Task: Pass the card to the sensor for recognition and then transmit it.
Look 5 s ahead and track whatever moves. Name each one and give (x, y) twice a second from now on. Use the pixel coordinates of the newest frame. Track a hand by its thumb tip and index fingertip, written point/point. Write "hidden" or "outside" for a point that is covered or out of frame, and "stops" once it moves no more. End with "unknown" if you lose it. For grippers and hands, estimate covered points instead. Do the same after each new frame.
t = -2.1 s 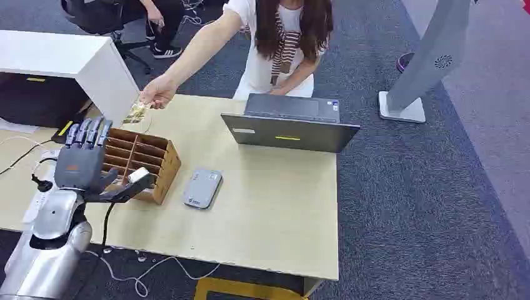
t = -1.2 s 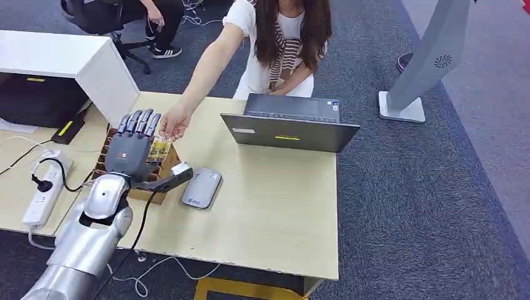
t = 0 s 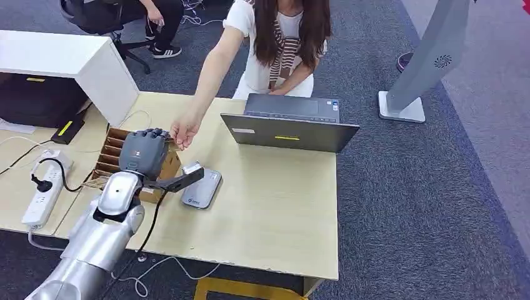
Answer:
yellow printed card: (168, 146) (178, 152) (190, 162) (190, 181) (192, 181) (176, 156) (160, 131) (144, 107) (149, 113) (152, 113) (159, 104)
robot hand: (166, 148)/(166, 135) (176, 155)/(177, 143) (187, 165)/(188, 154) (189, 184)/(193, 176) (190, 184)/(195, 176) (174, 159)/(177, 150) (157, 134)/(160, 124) (141, 109)/(142, 99) (146, 114)/(148, 104) (149, 114)/(151, 105) (151, 113)/(152, 94)
woman's left hand (as seen in image): (179, 143)/(172, 138) (210, 125)/(204, 123) (258, 94)/(253, 96) (258, 94)/(254, 97) (258, 94)/(255, 97) (258, 95)/(255, 97) (258, 95)/(255, 98) (258, 95)/(254, 98) (250, 92)/(242, 98) (180, 84)/(177, 89) (160, 102)/(155, 106)

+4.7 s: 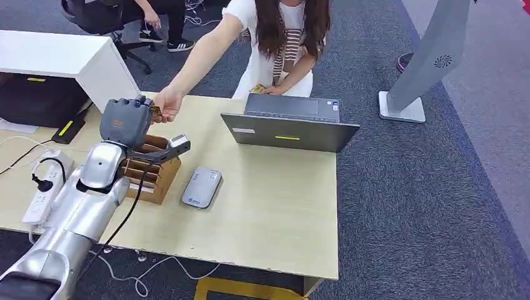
yellow printed card: (152, 112) (164, 99) (250, 90) hidden hidden hidden hidden hidden hidden hidden hidden
robot hand: (149, 114)/(152, 104) (152, 113)/(152, 87) (167, 148)/(163, 102) (132, 189)/(125, 139) (87, 225)/(76, 174) (69, 227)/(55, 178) (82, 212)/(67, 165) (102, 202)/(89, 156) (106, 201)/(94, 155) (95, 208)/(81, 162) (84, 213)/(68, 168)
woman's left hand (as seen in image): (157, 109)/(154, 115) (162, 97)/(156, 99) (244, 90)/(241, 95) (264, 90)/(261, 94) (268, 90)/(265, 94) (269, 90)/(266, 94) (270, 89)/(267, 93) (258, 93)/(256, 96) stops

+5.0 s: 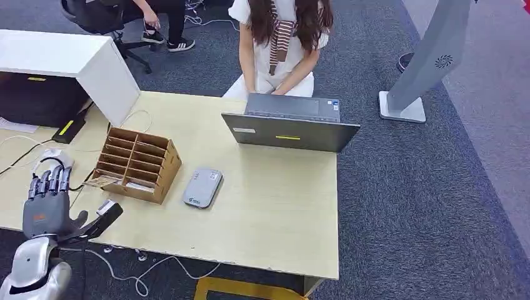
beige printed card: (99, 181) (99, 181) (99, 181) (99, 181) (99, 181) (99, 181) (99, 181) (108, 187) (114, 186) (119, 186) hidden
wooden slotted organizer: (138, 164) (138, 164) (138, 164) (138, 164) (138, 164) (138, 164) (138, 164) (146, 168) (149, 168) stops
robot hand: (84, 213)/(68, 168) (87, 206)/(72, 161) (97, 198)/(83, 153) (100, 198)/(87, 154) (102, 199)/(90, 154) (116, 192)/(108, 146) (141, 198)/(140, 151) (148, 211)/(150, 165) (159, 207)/(160, 158) (164, 204)/(162, 155) (136, 208)/(132, 161)
woman's left hand (as seen in image): (257, 94)/(253, 97) (257, 94)/(253, 97) (257, 94)/(253, 97) (257, 94)/(253, 97) (257, 94)/(253, 97) (249, 91)/(243, 98) (136, 117)/(139, 126) (118, 130)/(121, 133) (196, 109)/(195, 113) (259, 93)/(255, 96) (260, 94)/(257, 97)

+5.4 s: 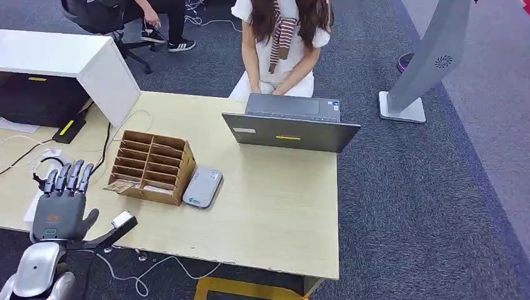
beige printed card: (119, 186) (119, 186) (119, 186) (119, 186) (119, 186) (119, 186) (119, 185) (119, 185) (121, 180) (124, 159) (116, 129)
robot hand: (95, 211)/(90, 164) (89, 211)/(85, 166) (100, 203)/(96, 158) (117, 202)/(113, 159) (119, 202)/(115, 159) (117, 199)/(112, 163) (115, 192)/(110, 172) (113, 187)/(111, 177) (115, 182)/(112, 172) (122, 163)/(118, 152) (113, 133)/(110, 121)
woman's left hand (as seen in image): (260, 94)/(257, 97) (260, 94)/(257, 97) (260, 94)/(257, 97) (260, 94)/(257, 97) (260, 94)/(257, 97) (260, 94)/(257, 97) (260, 94)/(257, 97) (260, 94)/(257, 97) (260, 94)/(257, 97) (248, 86)/(245, 96) (183, 79)/(179, 96)

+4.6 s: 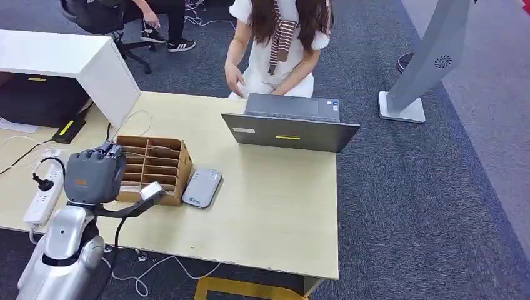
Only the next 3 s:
beige printed card: (124, 154) (114, 123) (113, 113) (114, 115) (118, 114) (120, 113) (234, 80)
robot hand: (123, 159)/(119, 148) (110, 126)/(107, 115) (106, 116)/(105, 104) (108, 118)/(107, 106) (111, 119)/(110, 109) (112, 121)/(111, 105) (117, 131)/(103, 82)
woman's left hand (as seen in image): (245, 85)/(242, 96) (168, 78)/(164, 96) (123, 91)/(126, 101) (115, 107)/(117, 113) (117, 111)/(121, 117) (123, 107)/(127, 114) (231, 83)/(227, 89)
woman's right hand (as seen in image): (271, 93)/(269, 96) (270, 93)/(269, 96) (269, 92)/(268, 96) (268, 92)/(267, 96) (267, 92)/(267, 96) (266, 90)/(265, 95) (261, 89)/(259, 93)

